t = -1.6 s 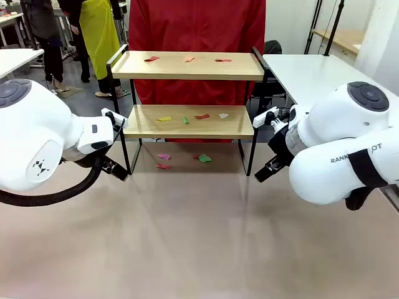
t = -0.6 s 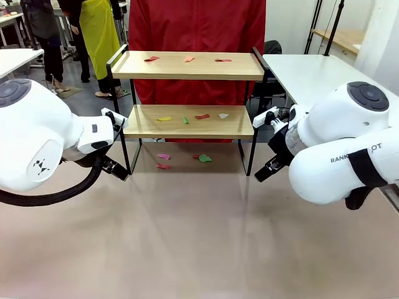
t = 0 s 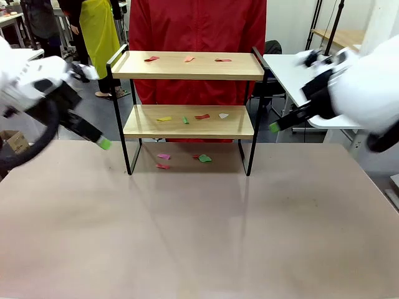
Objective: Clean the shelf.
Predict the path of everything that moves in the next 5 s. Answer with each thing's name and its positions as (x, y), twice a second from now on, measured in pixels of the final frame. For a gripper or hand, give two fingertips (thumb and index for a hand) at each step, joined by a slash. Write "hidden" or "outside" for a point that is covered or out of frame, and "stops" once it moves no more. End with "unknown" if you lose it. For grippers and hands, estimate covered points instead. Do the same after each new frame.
robot's left gripper: (111, 149)/(94, 139) (61, 134)/(68, 124) (56, 137)/(65, 124) (56, 138)/(65, 125) (50, 132)/(59, 118) (39, 127)/(51, 112) (34, 122)/(46, 108) stops
robot's right gripper: (291, 122)/(269, 131) (347, 102)/(337, 113) (357, 106)/(354, 118) (357, 107)/(353, 118) (356, 102)/(353, 112) (355, 103)/(351, 111) (360, 99)/(355, 108) stops

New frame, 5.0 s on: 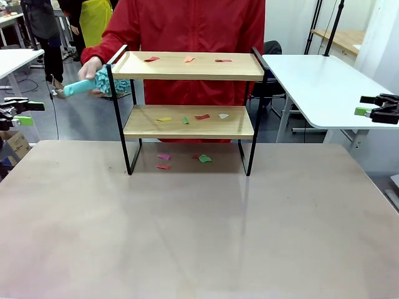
human hand on the left: (90, 78)/(91, 92) (89, 80)/(90, 94) (88, 82)/(89, 95) (90, 81)/(90, 94) (90, 79)/(91, 93) (90, 79)/(91, 93) (91, 80)/(92, 94) (91, 80)/(92, 94) (90, 80)/(92, 94) (90, 80)/(92, 94) (102, 93)/(100, 103)
robot's left gripper: (32, 122)/(43, 108) (32, 122)/(43, 108) (32, 122)/(43, 108) (24, 99)/(31, 86) (37, 67)/(34, 55) (84, 77)/(63, 68) (91, 85)/(71, 76) (89, 93)/(68, 84) (88, 96)/(63, 87) (82, 97)/(76, 95) (84, 98)/(76, 96)

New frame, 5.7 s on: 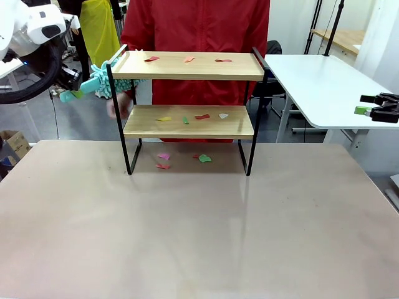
turquoise microfiber duster: (107, 79) (109, 80) (89, 75) (44, 81) (25, 124) (20, 157) (22, 162) (24, 166) stops
human hand on the left: (123, 116)/(113, 118) (137, 114)/(131, 115) outside outside outside outside outside outside outside outside outside
robot's left gripper: (80, 96)/(76, 95) (81, 96)/(77, 95) (60, 92)/(56, 90) outside outside outside outside stops

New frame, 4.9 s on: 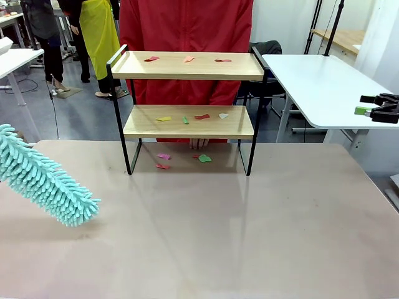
turquoise microfiber duster: (24, 166) (24, 166) (77, 162) (131, 159) (171, 158) (189, 161) (193, 169) (191, 161) (200, 152) (203, 152) (202, 155)
robot's left gripper: outside outside outside (45, 146)/(48, 142) (100, 154)/(101, 150) (114, 158)/(115, 154) (126, 170)/(126, 166) (137, 169)/(135, 165) (156, 166)/(153, 163) (164, 168)/(162, 165) (172, 177)/(168, 174)

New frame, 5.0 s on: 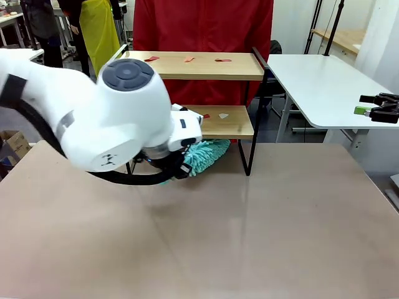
turquoise microfiber duster: (202, 155) (210, 154) (216, 154) (218, 160) (218, 161) (211, 161) (194, 162) (172, 164) (148, 166) stops
robot's left gripper: (172, 177)/(168, 174) (191, 177)/(187, 175) (217, 176)/(213, 176) (225, 190)/(221, 189) (226, 193)/(221, 193) (220, 192)/(216, 192) (198, 195)/(194, 195) (167, 199)/(163, 199) (137, 204)/(133, 203) (131, 203)/(126, 203) (132, 205)/(127, 204)

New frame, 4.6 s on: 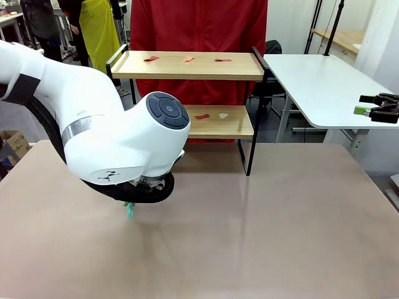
turquoise microfiber duster: (146, 166) (149, 164) (154, 162) (161, 159) (168, 154) (170, 154) (174, 158) (174, 161) (157, 164) (108, 163) (39, 151)
robot's left gripper: (131, 203)/(126, 203) (134, 204)/(129, 204) (137, 201)/(132, 201) (141, 184)/(136, 183) (132, 175)/(128, 172) (122, 169)/(119, 167) (117, 174)/(115, 171) (114, 172)/(113, 169) (102, 172)/(102, 169) (16, 150)/(18, 147) outside

